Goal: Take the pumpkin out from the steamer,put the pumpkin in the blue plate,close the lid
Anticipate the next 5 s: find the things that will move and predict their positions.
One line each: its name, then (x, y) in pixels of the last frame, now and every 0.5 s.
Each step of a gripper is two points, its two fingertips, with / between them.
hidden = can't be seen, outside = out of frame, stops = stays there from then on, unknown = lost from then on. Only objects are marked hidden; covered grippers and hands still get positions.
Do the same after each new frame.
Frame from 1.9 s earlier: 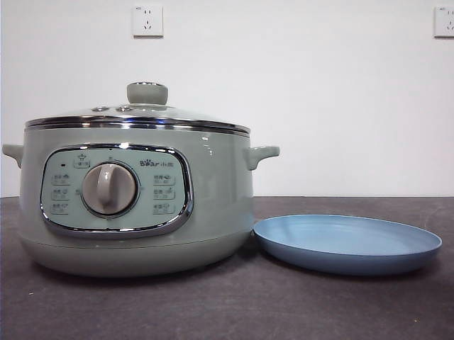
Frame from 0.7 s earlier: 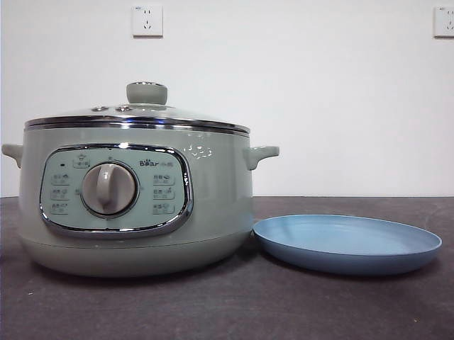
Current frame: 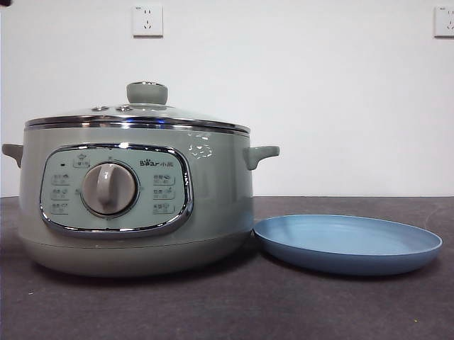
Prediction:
glass lid with knob: (138, 112) (138, 112) (138, 112) (138, 112) (138, 112) (136, 108) (113, 4) hidden hidden hidden hidden
left gripper: (8, 4)/(10, 0) outside (44, 9)/(78, 0) (121, 67)/(166, 47) (133, 102)/(176, 91) (133, 96)/(165, 93) outside outside outside outside outside
right gripper: outside outside outside outside outside outside (302, 0)/(353, 27) (167, 26)/(227, 77) (121, 105)/(188, 117) (146, 75)/(210, 82) (228, 61)/(291, 54)

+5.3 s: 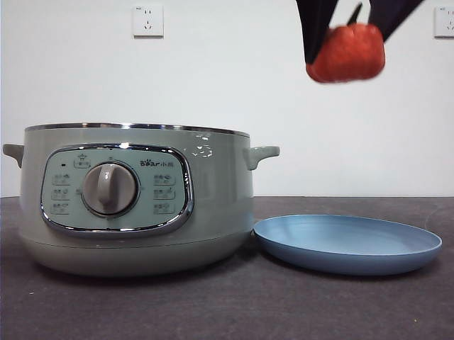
glass lid with knob: hidden hidden hidden hidden (85, 49) (122, 93) (139, 112) stops
orange toy pumpkin: (345, 52) (349, 192) (352, 224) stops
left gripper: outside outside outside outside (73, 18)/(111, 15) (118, 71)/(152, 68) (135, 96)/(168, 93) (132, 89)/(169, 84) (102, 67)/(144, 53) (41, 37)/(80, 17) (16, 6)/(45, 0)
right gripper: (309, 63)/(373, 44) (314, 199)/(377, 182) (316, 229)/(379, 217) (308, 189)/(379, 190) (345, 7)/(419, 33) (364, 0)/(437, 14) (369, 0)/(442, 15) (369, 0)/(442, 15) (372, 0)/(443, 18) (379, 1)/(445, 25) (370, 29)/(373, 34)

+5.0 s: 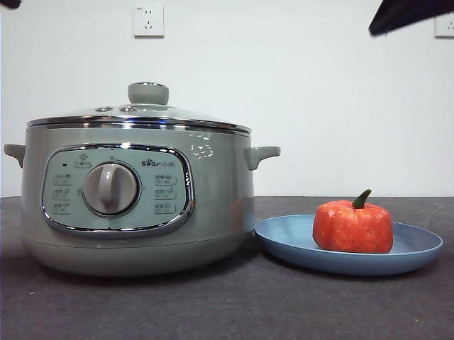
left gripper: (17, 6)/(46, 0) (1, 4)/(28, 0) outside outside outside outside outside outside outside outside outside
right gripper: (370, 28)/(373, 34) (371, 33)/(375, 38) (371, 33)/(375, 38) (371, 33)/(375, 38) (371, 33)/(375, 38) (371, 33)/(375, 38) (371, 33)/(375, 38) (391, 18)/(395, 24) (417, 0)/(420, 5) outside outside

